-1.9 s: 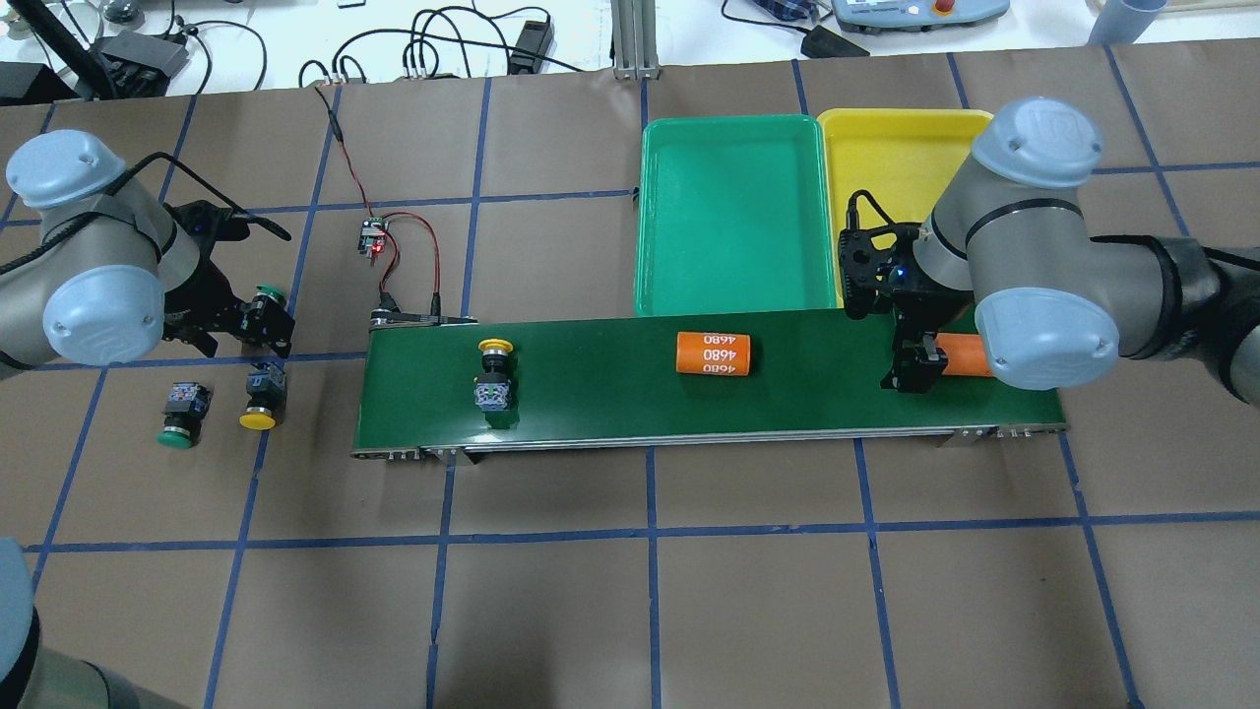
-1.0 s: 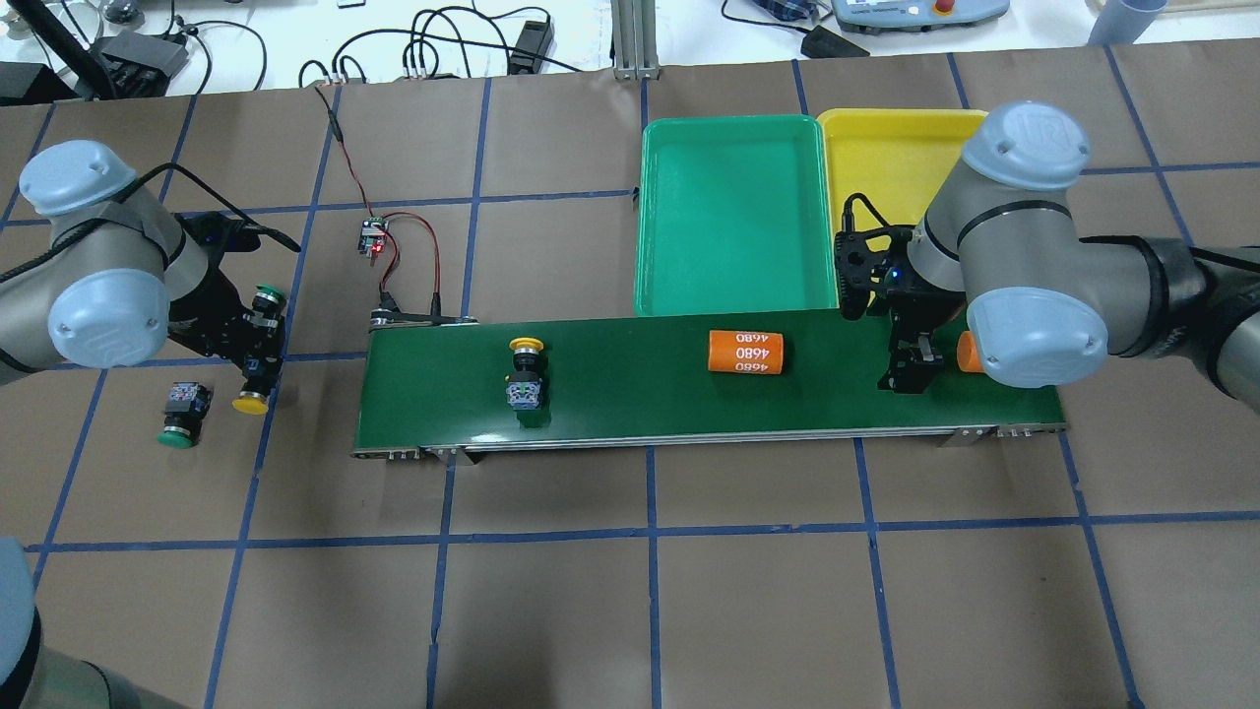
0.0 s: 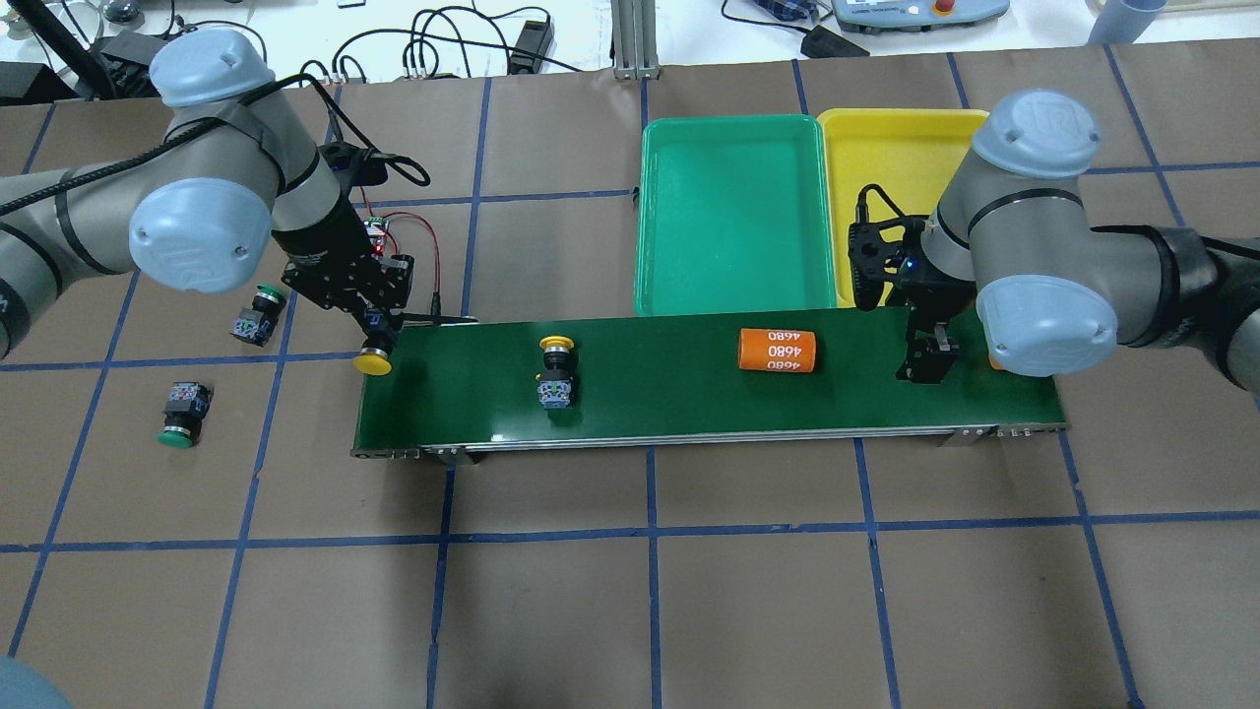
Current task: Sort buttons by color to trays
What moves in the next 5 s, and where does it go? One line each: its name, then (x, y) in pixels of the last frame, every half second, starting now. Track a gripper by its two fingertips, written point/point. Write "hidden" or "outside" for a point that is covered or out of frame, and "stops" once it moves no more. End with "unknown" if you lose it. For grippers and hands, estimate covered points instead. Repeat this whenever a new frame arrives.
yellow push button: (557, 372) (569, 372) (581, 372) (595, 372) (616, 371) (635, 370) (650, 370) (666, 370) (683, 369) (700, 368) (715, 367)
yellow push button: (376, 341) (392, 355) (408, 369) (423, 376) (444, 375) (464, 374) (479, 374) (494, 374) (512, 373) (529, 372) (544, 372)
green push button: (183, 414) (183, 414) (183, 414) (183, 414) (183, 414) (183, 414) (183, 414) (183, 414) (183, 414) (190, 370) (254, 327)
orange cylinder marked 4680: (778, 351) (790, 351) (803, 351) (816, 354) (838, 360) (859, 360) (874, 358) (888, 358) (906, 357) (926, 356) (941, 355)
orange cylinder: (1032, 351) (1072, 373) (1112, 395) (1137, 400) (1144, 391) stops
robot's left gripper: (370, 323)/(395, 323) (385, 355)/(412, 355) (352, 331)/(420, 332) (256, 272)/(338, 272) (118, 298)/(196, 297) (135, 349)/(203, 353) (157, 375)/(220, 383) (155, 380)/(216, 388) (168, 394)/(211, 399) (184, 359)/(211, 364) (250, 299)/(279, 302)
robot's right gripper: (901, 374)/(893, 307) (911, 366)/(903, 299) (913, 351)/(906, 286) (913, 353)/(905, 289) (929, 361)/(919, 297) (932, 372)/(922, 308) (913, 383)/(904, 318) (900, 385)/(885, 320) (891, 385)/(873, 320) (893, 369)/(879, 303) (883, 343)/(894, 276)

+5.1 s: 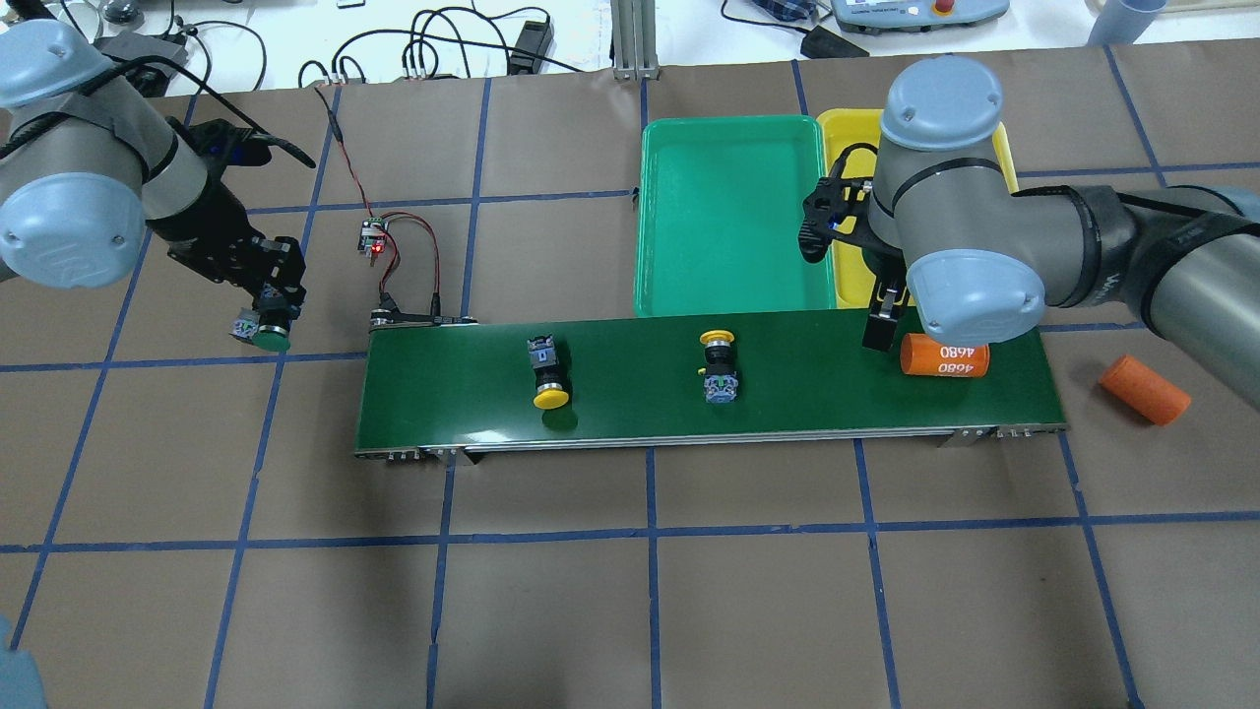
yellow push button: (719, 366) (729, 366) (749, 366) (768, 365) (784, 364) (799, 362) (812, 357) (855, 291) (881, 212) (886, 187) (880, 215)
yellow push button: (547, 372) (558, 372) (576, 371) (596, 370) (612, 370) (629, 370) (648, 368) (666, 368) (681, 367) (692, 366) (719, 364)
green push button: (274, 317) (341, 333) (379, 366) (403, 376) (419, 375) (435, 374) (453, 374) (471, 373) (486, 372) (497, 372) (524, 370)
orange cylinder marked 4680: (945, 354) (956, 354) (976, 354) (996, 353) (1013, 351) (1031, 350) (1051, 349) (1116, 408) hidden hidden hidden
robot's left gripper: (272, 297)/(302, 299) (359, 335)/(390, 335) (376, 355)/(406, 355) (361, 345)/(414, 344) (286, 279)/(355, 282) (230, 266)/(289, 284) (213, 291)/(265, 313) (223, 305)/(273, 326) (241, 312)/(263, 322) (236, 298)/(259, 305) (265, 310)/(291, 315)
robot's right gripper: (877, 340)/(898, 276) (835, 327)/(896, 289) (818, 320)/(895, 313) (790, 320)/(866, 329) (770, 331)/(845, 345) (763, 349)/(835, 359) (790, 360)/(825, 364) (829, 300)/(863, 304) (872, 200)/(903, 201) (864, 196)/(905, 193) (863, 206)/(933, 198)

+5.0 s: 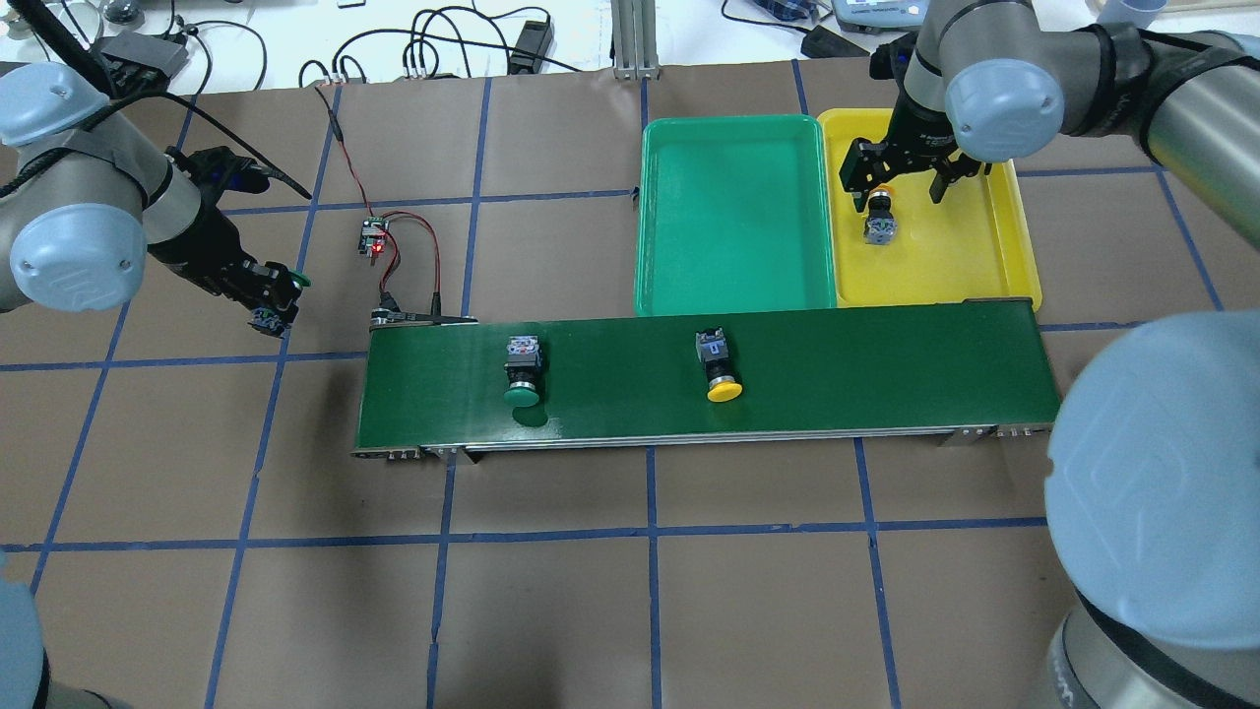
yellow push button: (719, 364) (731, 364) (753, 364) (773, 364) (792, 363) (807, 353) (849, 293) (885, 224) (887, 216) (886, 219) hidden
green push button: (524, 370) (536, 370) (556, 370) (576, 370) (594, 369) (613, 368) (629, 368) (644, 367) (665, 366) (683, 365) (701, 364)
green push button: (278, 305) (283, 309) (321, 331) (360, 346) (379, 355) (395, 355) (407, 353) (422, 353) (441, 353) (459, 353) (476, 353)
robot's left gripper: (265, 310)/(291, 315) (274, 317)/(302, 320) (312, 336)/(342, 338) (349, 356)/(380, 356) (369, 373)/(399, 371) (369, 363)/(403, 361) (326, 362)/(401, 357) (221, 313)/(319, 304) (132, 331)/(249, 329) (220, 335)/(328, 339) (266, 345)/(370, 355)
robot's right gripper: (862, 205)/(932, 198) (875, 283)/(953, 275) (838, 334)/(913, 338) (784, 337)/(861, 347) (763, 365)/(837, 368) (789, 340)/(823, 340) (833, 283)/(860, 281) (872, 201)/(898, 199) (877, 199)/(919, 194) (859, 191)/(930, 187) (838, 217)/(916, 212)

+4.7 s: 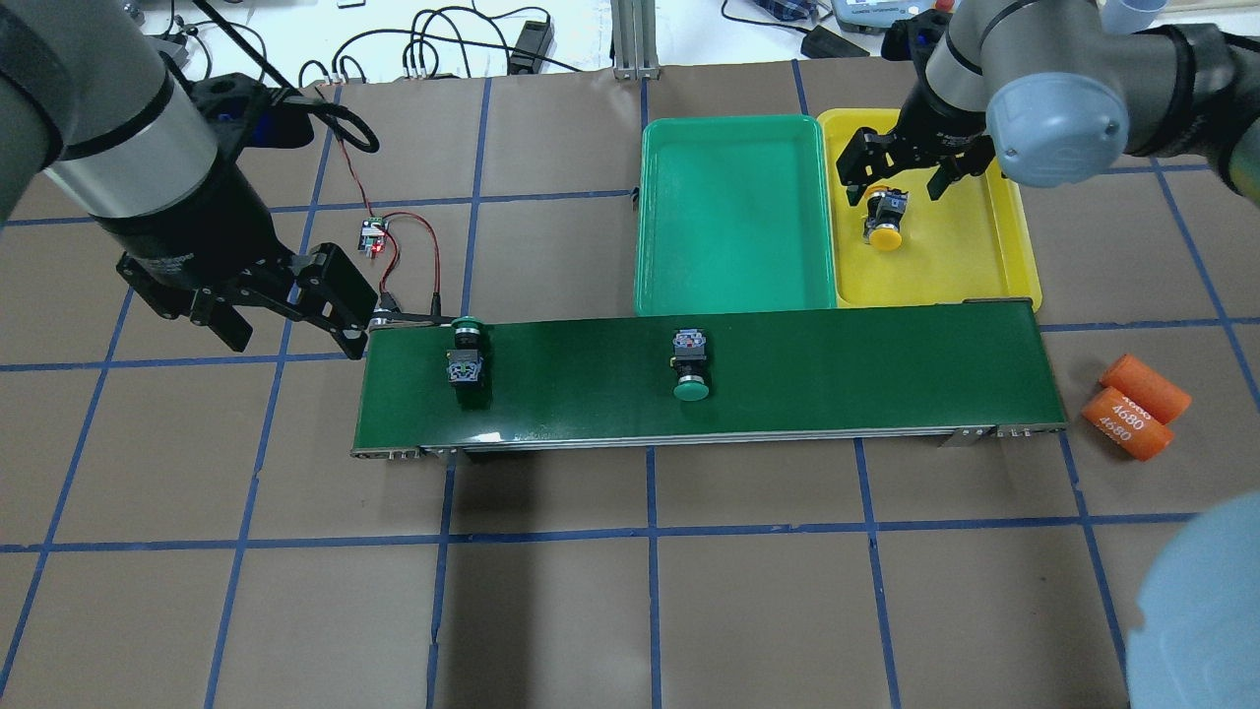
green push button: (691, 364) (708, 364) (725, 364) (741, 362) (760, 362) (780, 362) (799, 362) (818, 361) (822, 333) (813, 279) (803, 227)
green push button: (467, 353) (484, 353) (500, 352) (515, 351) (534, 351) (551, 351) (569, 350) (586, 349) (603, 348) (618, 347) (634, 347)
robot's left gripper: (248, 341)/(354, 348) (271, 338)/(374, 348) (263, 333)/(367, 345) (260, 331)/(364, 344) (271, 330)/(372, 343) (278, 337)/(378, 349) (279, 334)/(378, 347) (270, 328)/(372, 340) (263, 326)/(367, 338) stops
robot's right gripper: (855, 198)/(929, 194) (825, 246)/(903, 240) (817, 314)/(895, 308) (813, 333)/(888, 336) (789, 336)/(863, 346) (774, 350)/(848, 362) (775, 351)/(849, 362) (779, 356)/(853, 363) (793, 358)/(843, 362) (799, 296)/(831, 298) (779, 228)/(811, 230)

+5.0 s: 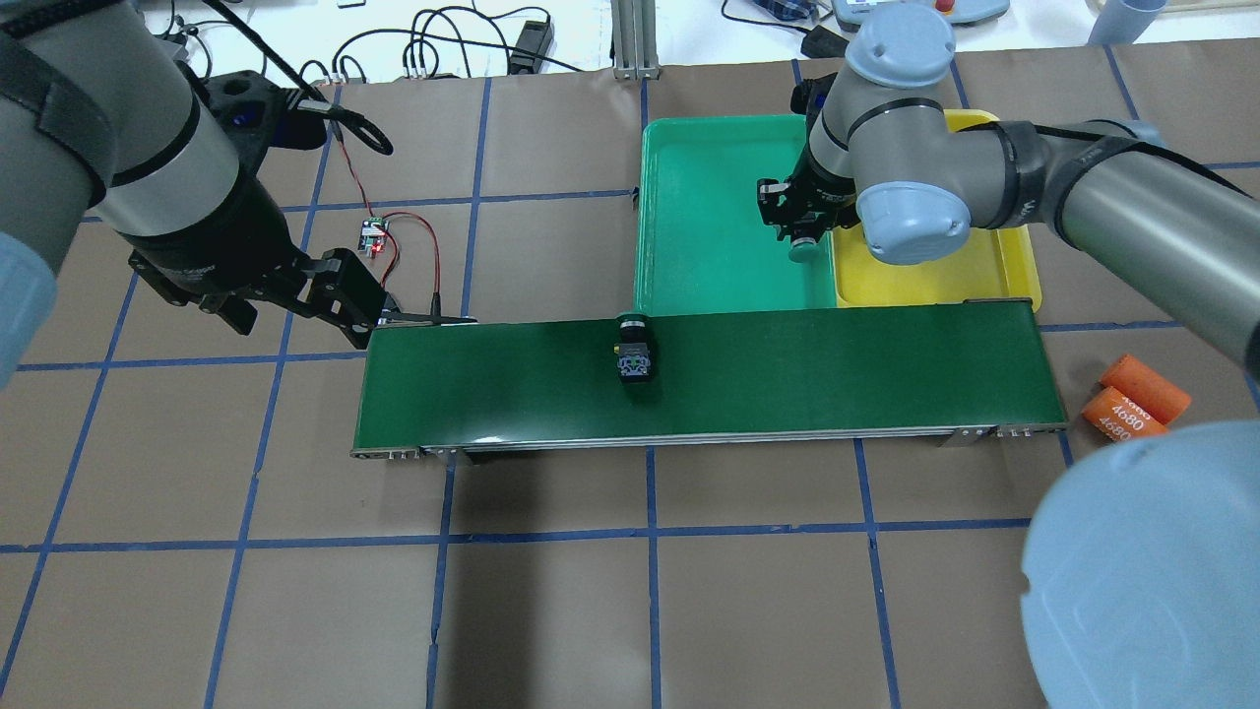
green push button: (803, 226) (791, 232) (780, 238) (774, 240) (774, 240) (774, 240) (774, 240) (774, 240) hidden hidden (774, 240)
green push button: (634, 347) (653, 346) (672, 345) (690, 345) (708, 345) (726, 345) (742, 343) (757, 343) (773, 316) (787, 266) (768, 223)
robot's right gripper: (779, 228)/(811, 230) (768, 217)/(836, 221) (801, 271)/(878, 271) (813, 308)/(888, 305) (805, 313)/(881, 319) (789, 316)/(864, 325) (750, 329)/(824, 338) (733, 340)/(807, 347) (771, 345)/(807, 346) (771, 263)/(802, 263) (745, 218)/(787, 217)

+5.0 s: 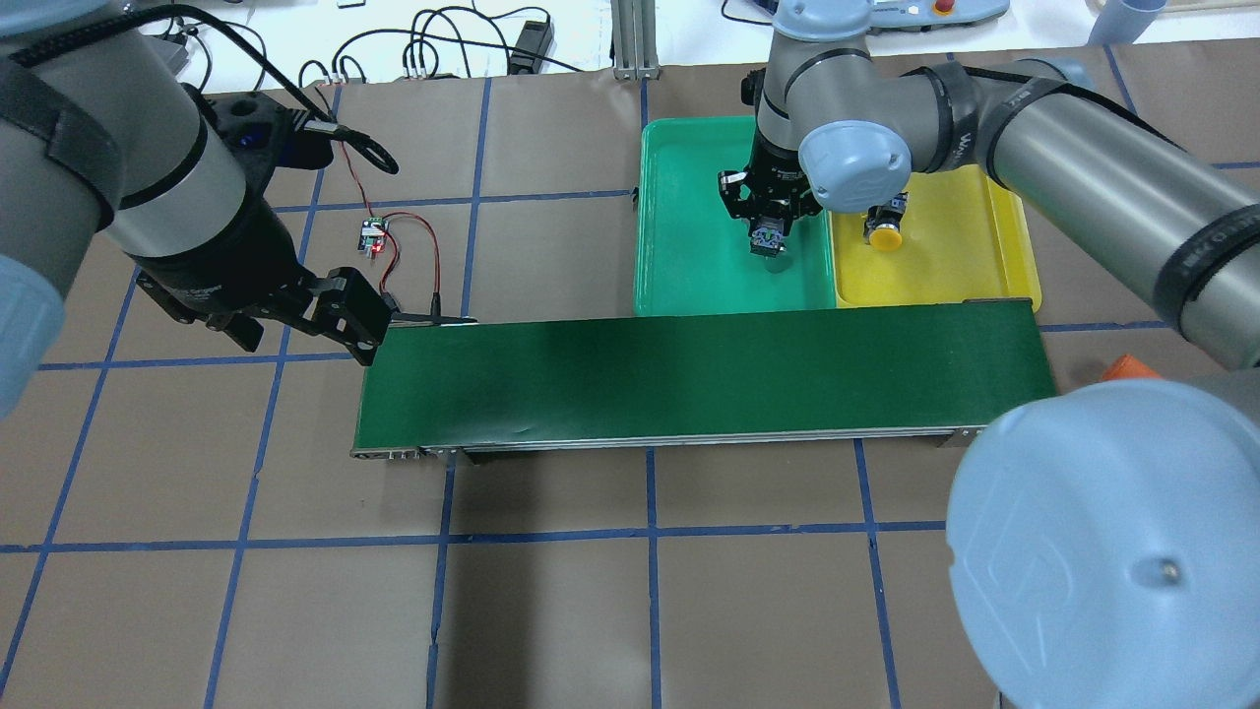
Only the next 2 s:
green push button: (770, 223) (695, 237) stops
robot's left gripper: (265, 342)/(368, 354) (267, 343)/(370, 355) (264, 341)/(368, 354) (253, 327)/(360, 339) (254, 313)/(360, 325)
robot's right gripper: (745, 218)/(787, 217) (772, 164)/(851, 155) (874, 193)/(974, 180) (885, 256)/(986, 240) (882, 262)/(983, 246)

